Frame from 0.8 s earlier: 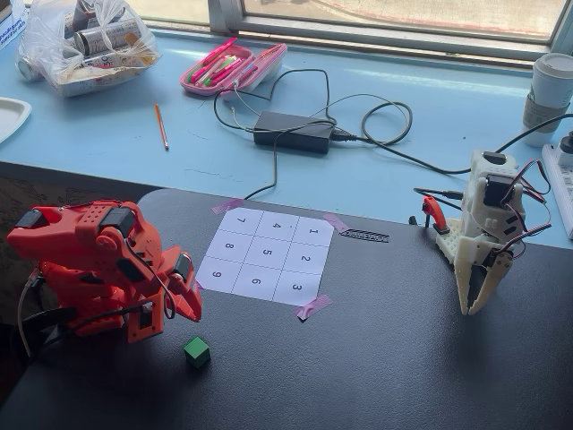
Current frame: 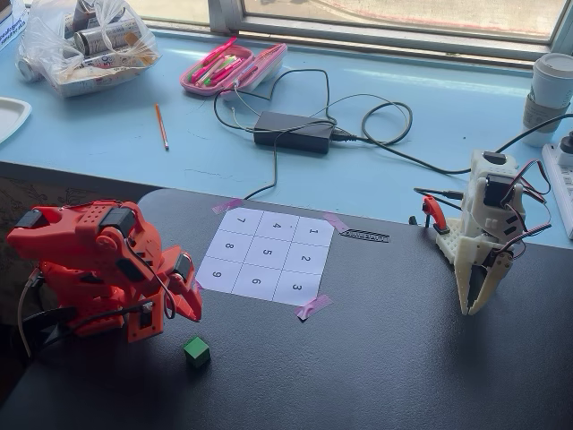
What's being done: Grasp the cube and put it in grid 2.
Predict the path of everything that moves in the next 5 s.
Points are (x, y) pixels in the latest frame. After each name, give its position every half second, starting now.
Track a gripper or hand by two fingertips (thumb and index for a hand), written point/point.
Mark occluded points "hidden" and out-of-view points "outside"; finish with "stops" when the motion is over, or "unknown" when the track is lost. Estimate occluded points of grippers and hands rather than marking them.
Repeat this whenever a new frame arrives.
green cube: (197, 352) (197, 352) (197, 352) (197, 352) (197, 352) (197, 352) (197, 352) (197, 352) (207, 342) (223, 326) hidden
left red gripper: (196, 321)/(200, 320) (196, 320)/(199, 319) (195, 319)/(199, 318) (190, 316)/(207, 314) (183, 323)/(215, 328) (177, 335)/(215, 348) (179, 343)/(217, 360) (185, 350)/(208, 364) (198, 344)/(212, 355) (216, 329)/(230, 340) (249, 274)/(264, 280)

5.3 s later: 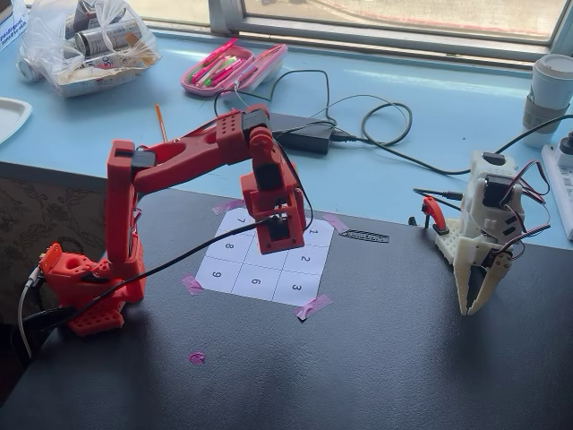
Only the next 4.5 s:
left red gripper: (269, 242)/(285, 244) (290, 236)/(306, 238) (292, 248)/(308, 250) (292, 256)/(309, 258) (292, 261)/(314, 261) (290, 254)/(325, 250) (278, 231)/(329, 219) (242, 246)/(292, 225) (225, 281)/(266, 263) (208, 316)/(241, 302)
human hand: outside outside outside outside outside outside outside (542, 222)/(529, 203) (539, 219)/(526, 198) (536, 215)/(523, 192)

